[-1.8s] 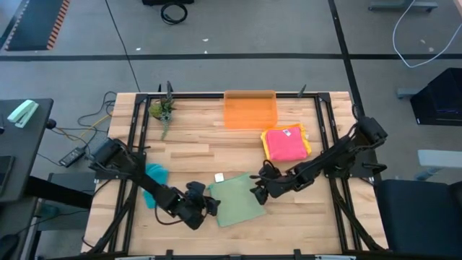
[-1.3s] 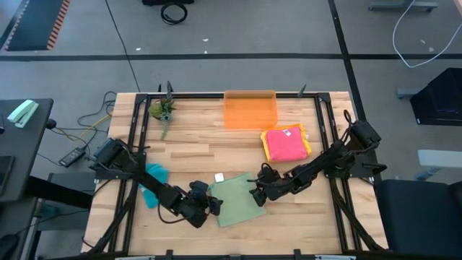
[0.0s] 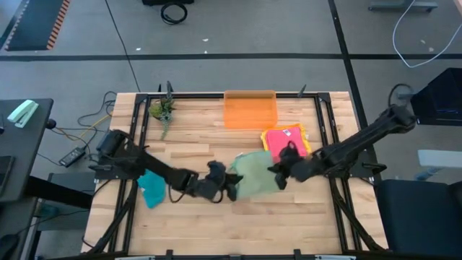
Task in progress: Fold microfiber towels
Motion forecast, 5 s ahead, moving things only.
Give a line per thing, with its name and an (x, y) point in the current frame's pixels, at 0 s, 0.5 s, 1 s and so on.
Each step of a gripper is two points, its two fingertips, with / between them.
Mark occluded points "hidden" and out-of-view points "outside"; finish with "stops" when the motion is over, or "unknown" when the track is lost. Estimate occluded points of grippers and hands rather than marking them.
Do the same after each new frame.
light green towel: (256, 174) (279, 140) (285, 136) stops
robot's left gripper: (240, 178)/(240, 179) (259, 146)/(259, 146) (267, 136)/(268, 136) (267, 139)/(269, 140) (267, 133)/(273, 140) (272, 145)/(275, 150) (275, 154)/(276, 157) (271, 131)/(272, 131) (269, 132)/(269, 132) (262, 132)/(263, 134) (203, 154)/(204, 162)
robot's right gripper: (267, 170)/(267, 170) (295, 135)/(295, 135) (301, 127)/(302, 127) (303, 129)/(304, 129) (301, 129)/(306, 125) (301, 133)/(308, 128) (282, 146)/(288, 141) (281, 151)/(287, 147) (281, 156)/(286, 151) (278, 156)/(283, 150) (267, 163)/(270, 156)

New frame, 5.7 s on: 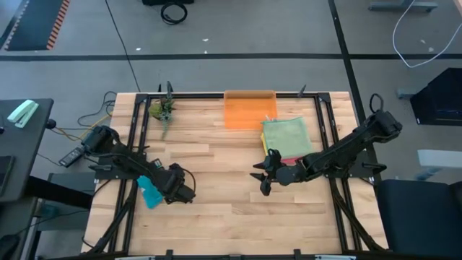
turquoise towel: (152, 185) (152, 184) (193, 178) (204, 190) (215, 201) (218, 206) (217, 207) (217, 207) (217, 207) (219, 194) (211, 201)
robot's left gripper: (160, 176)/(164, 184) (162, 181)/(165, 185) (191, 177)/(191, 178) (216, 195)/(216, 198) (210, 190)/(210, 202) (209, 189)/(210, 198) (214, 187)/(215, 195) (215, 190)/(215, 196) (217, 192)/(217, 192) (213, 188)/(213, 188) (200, 213)/(200, 213)
robot's right gripper: (250, 174)/(253, 167) (244, 175)/(247, 167) (245, 175)/(248, 168) (246, 186)/(248, 178) (242, 204)/(242, 195) (231, 213)/(230, 203) (232, 213)/(231, 203) (232, 212)/(231, 202) (232, 212)/(232, 202) (238, 209)/(237, 198) (232, 205)/(230, 195)

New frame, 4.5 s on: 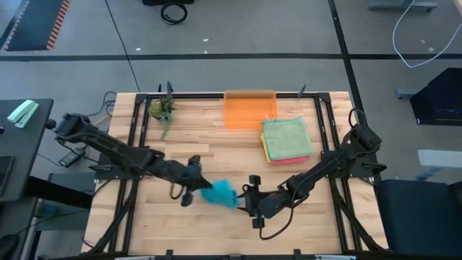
turquoise towel: (219, 194) (211, 201) (211, 205) (211, 207) (211, 205) (217, 198) (227, 194) (225, 184) (221, 187) stops
robot's left gripper: (213, 188)/(213, 188) (200, 213)/(200, 213) (196, 224)/(196, 225) (196, 226)/(196, 226) (196, 226)/(196, 227) (194, 224)/(194, 224) (183, 199)/(183, 199) (190, 195)/(190, 195) (199, 212)/(199, 212) (199, 212)/(199, 212) (198, 214)/(198, 216)
robot's right gripper: (238, 209)/(237, 198) (232, 205)/(230, 195) (221, 194)/(219, 185) (218, 199)/(214, 191) (215, 196)/(214, 194) (230, 180)/(230, 180) (262, 171)/(262, 171) (259, 195)/(258, 192) (262, 210)/(261, 200) (247, 197)/(246, 187) (247, 193)/(247, 192)

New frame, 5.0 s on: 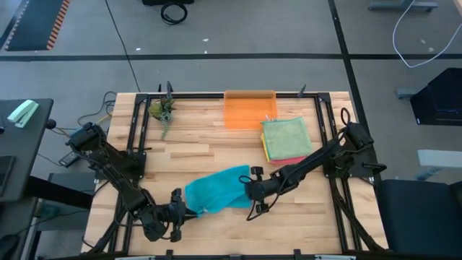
turquoise towel: (219, 189) (217, 193) (217, 193) (217, 193) (219, 196) (231, 206) (235, 202) (226, 181) (225, 195) (223, 196) (221, 191)
robot's left gripper: (198, 214)/(198, 215) (189, 217)/(189, 229) (197, 228)/(195, 238) (198, 222)/(198, 232) (197, 225)/(197, 226) (198, 226)/(198, 226) (196, 186)/(196, 186) (194, 174)/(194, 174) (197, 229)/(197, 230) (190, 210)/(190, 210) (190, 191)/(191, 191)
robot's right gripper: (247, 194)/(247, 192) (247, 193)/(247, 193) (247, 193)/(247, 193) (247, 194)/(247, 194) (249, 197)/(249, 197) (261, 207)/(261, 207) (255, 163)/(255, 163) (255, 166)/(255, 166) (266, 221)/(266, 221) (251, 192)/(251, 192) (248, 175)/(248, 174)

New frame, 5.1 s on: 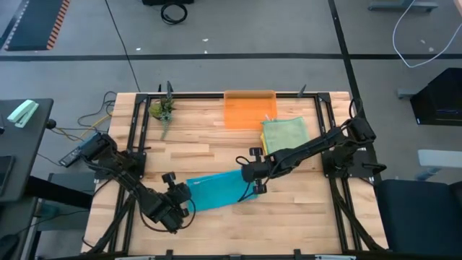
turquoise towel: (220, 190) (220, 189) (220, 188) (219, 190) (220, 189) (222, 187) (222, 187) (222, 197) (223, 199) (226, 195) (228, 192)
robot's left gripper: (188, 188)/(188, 188) (184, 177)/(188, 183) (198, 185)/(198, 186) (198, 195)/(198, 195) (210, 224)/(210, 224) (214, 198)/(214, 198) (214, 179)/(214, 179) (212, 202)/(212, 203) (207, 187)/(207, 188) (200, 186)/(201, 186) (202, 195)/(202, 196)
robot's right gripper: (248, 172)/(248, 172) (246, 173)/(247, 166) (245, 190)/(245, 190) (245, 191)/(245, 191) (236, 165)/(236, 165) (234, 186)/(234, 186) (233, 210)/(233, 210) (248, 209)/(248, 209) (239, 224)/(239, 224) (251, 209)/(251, 209) (260, 195)/(260, 195)

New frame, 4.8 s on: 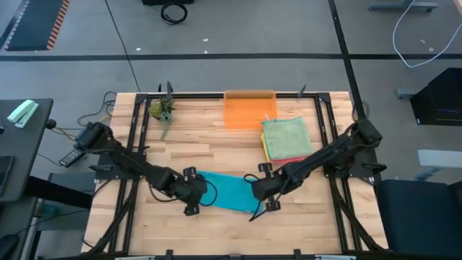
robot's left gripper: (203, 193)/(203, 193) (193, 196)/(192, 200) (192, 198)/(191, 202) (193, 197)/(192, 201) (195, 197)/(194, 197) (195, 197)/(194, 197) (195, 197)/(194, 197) (193, 195)/(193, 195) (192, 185)/(192, 186) stops
robot's right gripper: (259, 190)/(259, 190) (260, 205)/(259, 201) (261, 211)/(260, 204) (260, 211)/(260, 204) (261, 216)/(260, 207) (260, 215)/(259, 209) (260, 211)/(260, 209) (256, 208)/(256, 206) (252, 216)/(251, 213) (248, 223)/(248, 221) (246, 231)/(246, 228)

